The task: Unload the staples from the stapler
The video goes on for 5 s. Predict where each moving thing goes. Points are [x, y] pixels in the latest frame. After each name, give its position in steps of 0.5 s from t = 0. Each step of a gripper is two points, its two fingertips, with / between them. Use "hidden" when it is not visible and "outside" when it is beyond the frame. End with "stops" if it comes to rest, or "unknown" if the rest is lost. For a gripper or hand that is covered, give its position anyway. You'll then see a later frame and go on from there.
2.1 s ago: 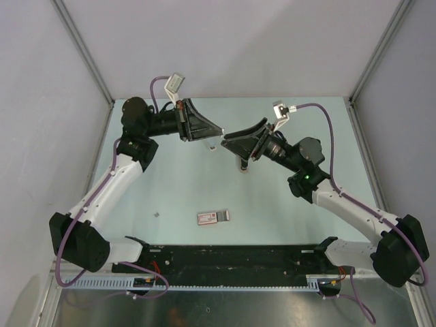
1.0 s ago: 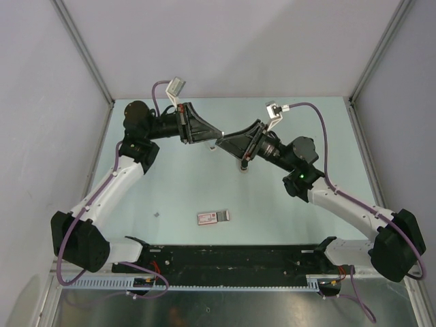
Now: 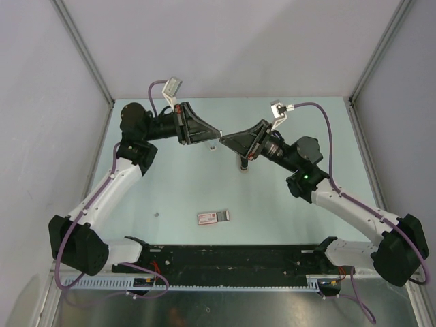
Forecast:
strip of metal staples: [221, 135] [222, 144] [224, 162] [221, 205] hidden hidden hidden hidden hidden hidden [222, 216]
robot's left gripper: [221, 133]/[221, 134] [221, 133]/[221, 138] [207, 129]/[211, 134] [192, 162]/[201, 171] [187, 168]/[195, 177] [187, 168]/[195, 178] [188, 169]/[196, 178] [188, 169]/[196, 179] [188, 169]/[196, 179] [188, 173]/[196, 183] [191, 190]/[194, 202]
robot's right gripper: [221, 137]/[221, 137] [220, 140]/[220, 139] [223, 162]/[225, 161] [223, 212]/[225, 211] [221, 215]/[223, 214] [223, 217]/[225, 216] [224, 218]/[226, 217] [224, 218]/[226, 217] [221, 219]/[228, 216] [227, 203]/[228, 203] [236, 209]/[239, 210]

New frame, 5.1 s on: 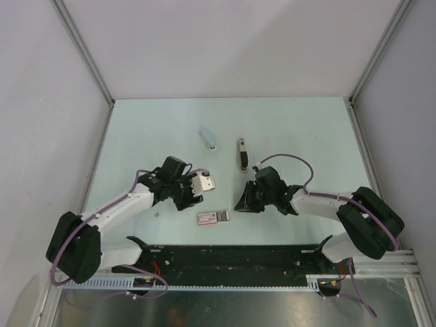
robot's left gripper: [191, 192]/[194, 205] [195, 198]/[197, 211] [197, 199]/[199, 212] [198, 203]/[199, 216] [196, 202]/[197, 216] [197, 203]/[197, 217] [191, 200]/[190, 215] [189, 211]/[185, 227] [195, 211]/[193, 225] stops
robot's right gripper: [235, 208]/[238, 209] [230, 210]/[233, 211] [229, 214]/[231, 215] [228, 215]/[230, 216] [228, 216]/[229, 216] [225, 218]/[226, 218] [225, 218]/[226, 218] [224, 218]/[226, 219] [224, 218]/[226, 219] [223, 219]/[224, 220] [219, 221]/[220, 221]

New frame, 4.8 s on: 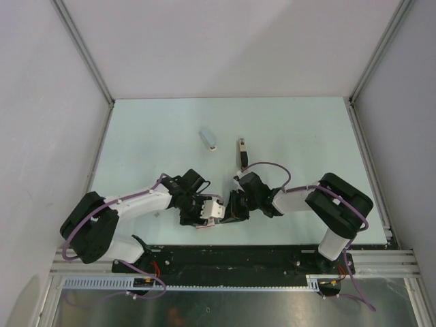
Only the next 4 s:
robot's left gripper: [198, 212]/[196, 225] [199, 213]/[196, 226] [199, 213]/[196, 226] [199, 213]/[196, 226] [199, 213]/[196, 226] [199, 213]/[196, 226] [199, 213]/[196, 225] [202, 202]/[202, 217] [200, 165]/[206, 184]
robot's right gripper: [220, 221]/[221, 221] [216, 221]/[218, 221] [215, 221]/[217, 222] [214, 222]/[217, 222] [217, 222]/[218, 222] [213, 224]/[216, 224] [213, 224]/[217, 224] [220, 213]/[234, 215] [219, 196]/[237, 195]

